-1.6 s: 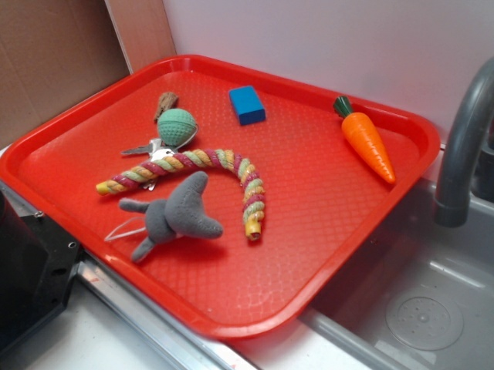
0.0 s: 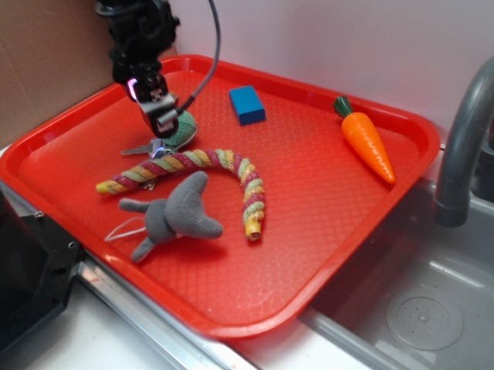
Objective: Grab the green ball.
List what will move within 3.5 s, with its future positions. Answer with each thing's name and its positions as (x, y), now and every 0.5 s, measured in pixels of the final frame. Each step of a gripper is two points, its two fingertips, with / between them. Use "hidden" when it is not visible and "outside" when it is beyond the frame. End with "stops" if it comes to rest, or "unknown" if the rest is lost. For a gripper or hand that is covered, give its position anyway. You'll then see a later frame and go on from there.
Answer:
green ball: (177, 127) (176, 127) (175, 126) (174, 126) hidden (154, 105) (100, 55) (52, 0)
robot's right gripper: (147, 102)/(169, 127) (170, 128)/(189, 156) (155, 112)/(176, 137) (150, 104)/(172, 127) (164, 118)/(182, 139) (157, 103)/(169, 116) (98, 52)/(114, 64) outside

